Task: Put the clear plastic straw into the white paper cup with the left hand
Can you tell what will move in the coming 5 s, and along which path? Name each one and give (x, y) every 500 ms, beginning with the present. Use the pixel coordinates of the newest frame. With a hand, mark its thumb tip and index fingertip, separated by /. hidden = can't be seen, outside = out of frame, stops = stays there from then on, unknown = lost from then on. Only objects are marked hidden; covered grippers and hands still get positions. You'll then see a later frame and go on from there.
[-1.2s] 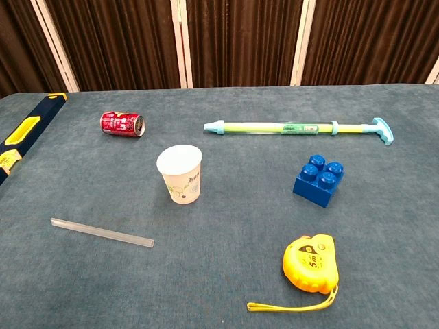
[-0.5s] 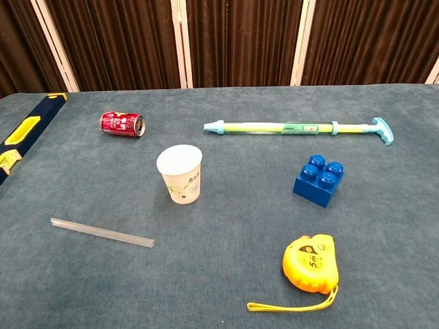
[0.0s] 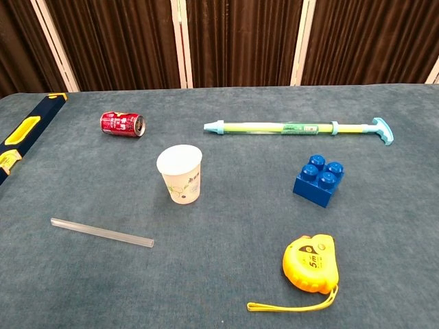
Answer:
clear plastic straw: (102, 232) (102, 232) (102, 232) (102, 232) (102, 233) (100, 226) (107, 181) (121, 114) (167, 82) (186, 106) (197, 138)
left robot hand: outside (84, 217)/(95, 199) (95, 225)/(106, 207) (103, 238)/(116, 220) (107, 242)/(115, 229) (107, 234)/(110, 226) (113, 187)/(113, 179) (125, 115)/(123, 107) (171, 82)/(166, 72) (189, 104)/(185, 95) (185, 126)/(186, 111)

